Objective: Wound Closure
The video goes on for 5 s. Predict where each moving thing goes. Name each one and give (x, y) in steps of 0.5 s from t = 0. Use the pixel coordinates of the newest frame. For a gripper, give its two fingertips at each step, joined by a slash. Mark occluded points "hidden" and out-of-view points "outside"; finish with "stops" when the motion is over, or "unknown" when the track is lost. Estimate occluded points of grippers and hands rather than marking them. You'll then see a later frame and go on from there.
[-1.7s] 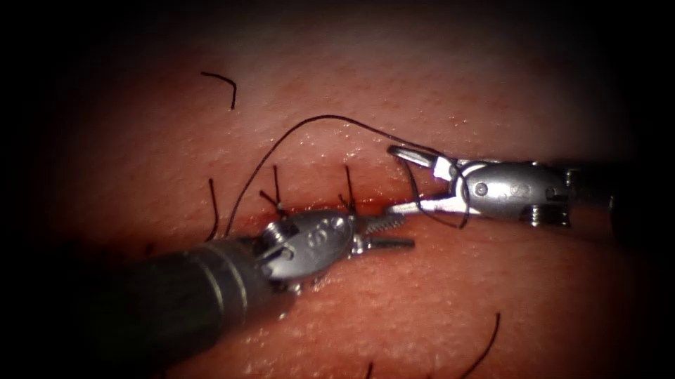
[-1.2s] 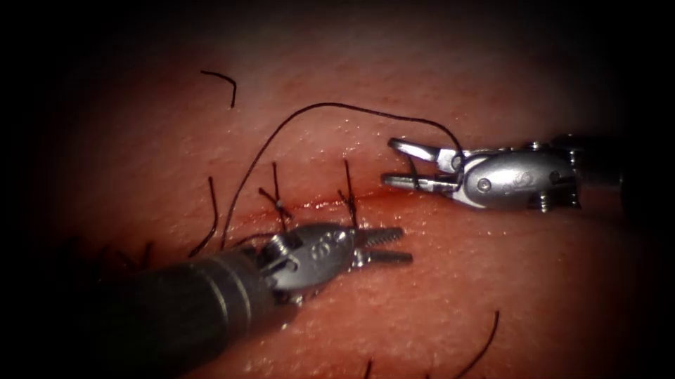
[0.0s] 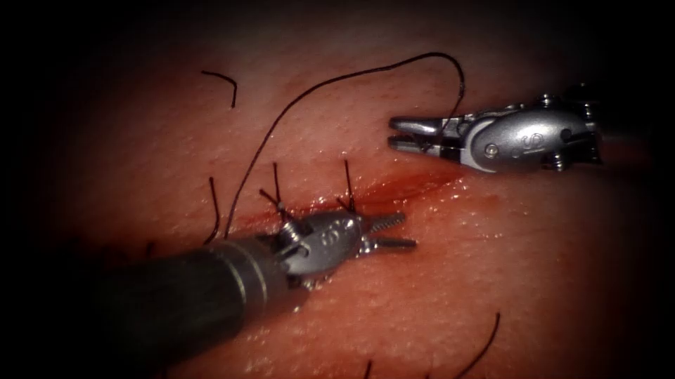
curved suture needle: (440, 138) (405, 123) (374, 111) (375, 119) (375, 128) (372, 130) (369, 121) (377, 105) (382, 101) (383, 97) (385, 90)
black suture thread: (308, 153) (289, 135) (272, 121) (271, 122) (270, 124) (267, 124) (265, 123) (269, 119) stops
left gripper: (404, 218)/(416, 244) (404, 224)/(415, 251) (404, 228)/(415, 256) (404, 231)/(415, 259) (405, 234)/(415, 261) (403, 234)/(413, 262) (400, 229)/(410, 259) (402, 225)/(411, 255) stops
right gripper: (389, 123)/(388, 141) (369, 109)/(369, 126) (351, 93)/(349, 109) (350, 104)/(349, 117) (350, 114)/(348, 125) (347, 117)/(346, 129) (347, 105)/(345, 123) (355, 88)/(354, 108) (360, 84)/(360, 107) (361, 78)/(361, 100) (363, 66)/(362, 87)

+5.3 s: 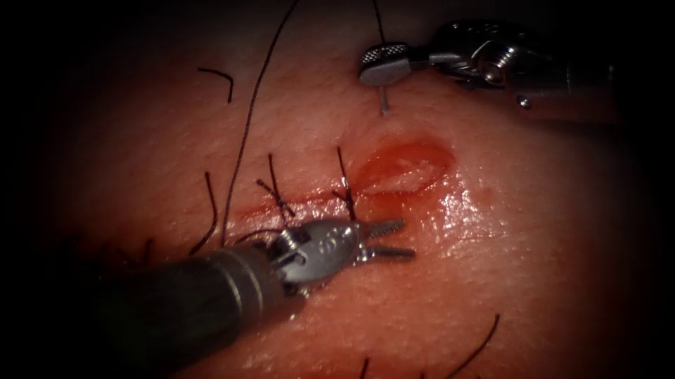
curved suture needle: (384, 86) (381, 97) (379, 128) (383, 145) (388, 152) (393, 151) (396, 150) (398, 151) (400, 187) (403, 191) (406, 186)
black suture thread: (264, 116) (264, 116) (264, 122) (265, 138) (270, 144) (277, 131) (282, 125) (285, 126) (287, 137) (287, 146) (285, 154)
left gripper: (404, 224)/(413, 254) (403, 226)/(413, 256) (401, 230)/(412, 259) (399, 231)/(410, 261) (397, 230)/(408, 261) (396, 230)/(407, 261) (395, 230)/(407, 262) (394, 231)/(405, 262) (394, 231)/(403, 268) (400, 221)/(407, 266) (407, 207)/(412, 262)
right gripper: (363, 59)/(360, 79) (352, 75)/(351, 82) (346, 104)/(345, 111) (330, 113)/(330, 135) (332, 106)/(334, 142) (366, 82)/(370, 125) (369, 82)/(369, 104) (368, 85)/(367, 98) (365, 125)/(364, 136) (405, 129)/(405, 149) (455, 125)/(459, 156)

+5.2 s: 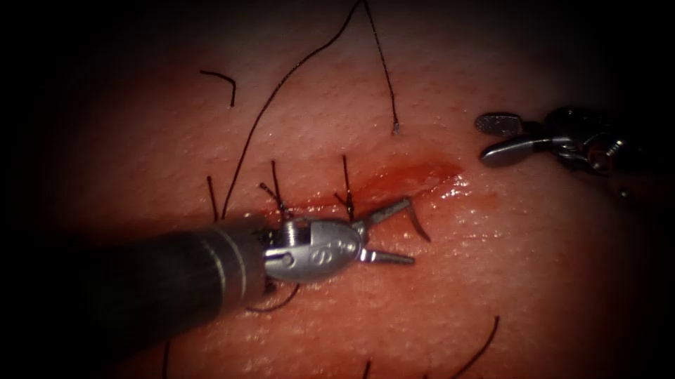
curved suture needle: (407, 184) (408, 186) (413, 190) (428, 190) (425, 148) (421, 106) (413, 107) (403, 164) (411, 179) (415, 187) (417, 195)
black suture thread: (285, 158) (287, 163) (288, 173) (293, 187) (293, 199) (292, 212) (291, 223) (290, 233) (293, 235) stops
left gripper: (410, 201)/(413, 260) (423, 192)/(429, 241) (431, 210)/(436, 229) (439, 211)/(443, 223) (443, 176)/(446, 193) (447, 142)/(448, 163) (440, 155)/(440, 177) (421, 227)/(421, 245) (428, 242)/(428, 259) (433, 251)/(433, 268) (438, 258)/(437, 276)
right gripper: (475, 123)/(480, 159) (471, 134)/(473, 169) (471, 144)/(471, 169) (467, 162)/(465, 181) (464, 170)/(462, 189) (461, 177)/(459, 196) (462, 184)/(463, 202) (463, 187)/(471, 206) (432, 180)/(438, 197) (412, 186)/(415, 199) (395, 196)/(394, 205)

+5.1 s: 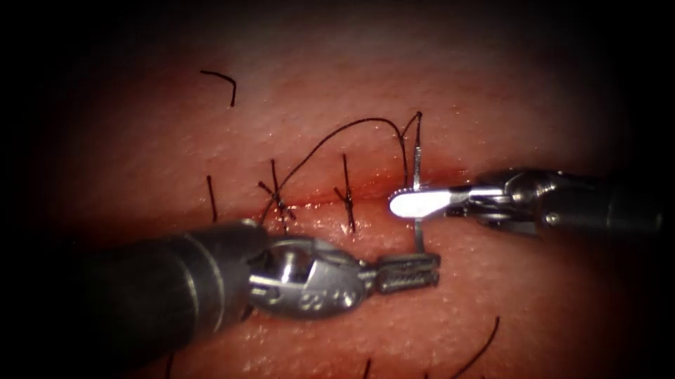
curved suture needle: (418, 197) (433, 196) (447, 196) (449, 194) (452, 195) (445, 190) (421, 155) (413, 142) (410, 165) (409, 188) (417, 178)
black suture thread: (295, 237) (301, 233) (307, 228) (310, 227) (310, 229) (306, 229) (299, 223) (297, 225) (292, 234) (289, 241) (297, 237)
left gripper: (439, 260)/(438, 278) (420, 228)/(419, 243) (400, 197)/(401, 207) (391, 196)/(392, 203) (388, 191)/(390, 198) (386, 189)/(388, 195) (385, 194)/(382, 202) (387, 189)/(377, 209) (387, 187)/(374, 212) (382, 177)/(374, 207) (372, 159)/(384, 195)
right gripper: (391, 198)/(390, 206) (405, 174)/(405, 184) (418, 149)/(419, 162) (423, 137)/(424, 153) (426, 137)/(428, 156) (418, 132)/(422, 153) (399, 95)/(400, 116) (398, 89)/(395, 110) (392, 124)/(389, 145) (389, 154)/(386, 175) (399, 137)/(397, 157)

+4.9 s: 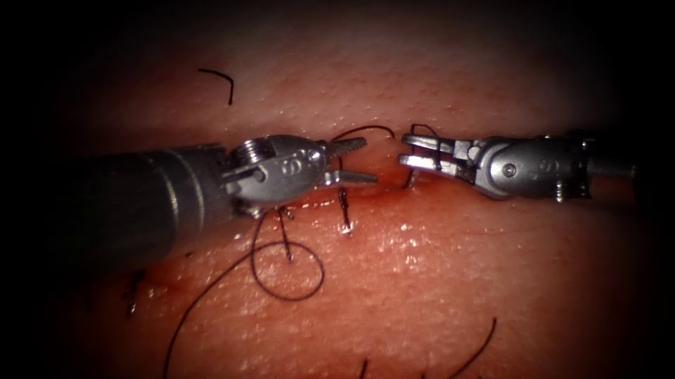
curved suture needle: (419, 180) (408, 168) (406, 163) (408, 164) (400, 165) (406, 172) (404, 174) (384, 180) (372, 194) (382, 189) (393, 180)
left gripper: (365, 141)/(378, 179) (400, 232)/(408, 258) (421, 265)/(427, 284) (422, 261)/(426, 278) (411, 265)/(414, 280) (406, 271)/(409, 284) (405, 273)/(408, 285) (399, 271)/(402, 284) (395, 269)/(397, 281) (391, 265)/(393, 278) (389, 263)/(391, 276)
right gripper: (403, 139)/(400, 159) (385, 128)/(384, 148) (379, 123)/(379, 143) (383, 122)/(385, 141) (369, 121)/(374, 140) (377, 132)/(384, 151) (373, 133)/(379, 152) (354, 157)/(359, 172) (338, 179)/(343, 191) (358, 165)/(372, 194) (391, 145)/(398, 197)

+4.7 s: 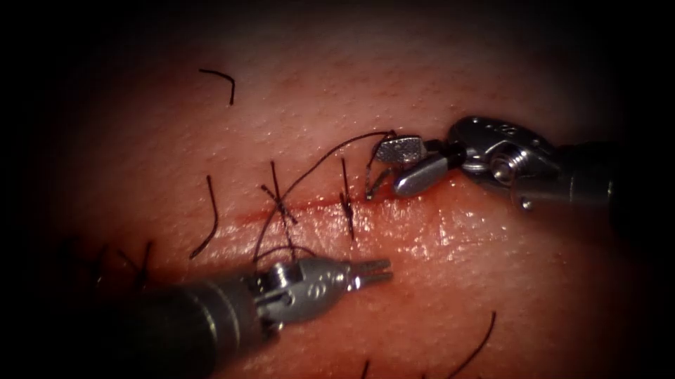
curved suture needle: (391, 181) (394, 180) (397, 179) (393, 177) (395, 174) (403, 178) (407, 173) (410, 176) (406, 183) (402, 187) (395, 200)
left gripper: (389, 263)/(391, 276) (389, 263)/(391, 276) (388, 263)/(390, 276) (388, 263)/(390, 276) (388, 265)/(390, 278) (392, 270)/(394, 282) (392, 268)/(394, 282) (395, 272)/(397, 284) (398, 277)/(400, 290) (400, 281)/(402, 294) (402, 289)/(404, 302)
right gripper: (374, 152)/(394, 192) (402, 140)/(400, 200) (391, 144)/(381, 211) (371, 142)/(362, 192) (374, 147)/(368, 176) (380, 143)/(379, 166) (388, 133)/(390, 156) (390, 136)/(394, 154) (381, 144)/(383, 160) (377, 160)/(376, 168) (367, 181)/(367, 188)

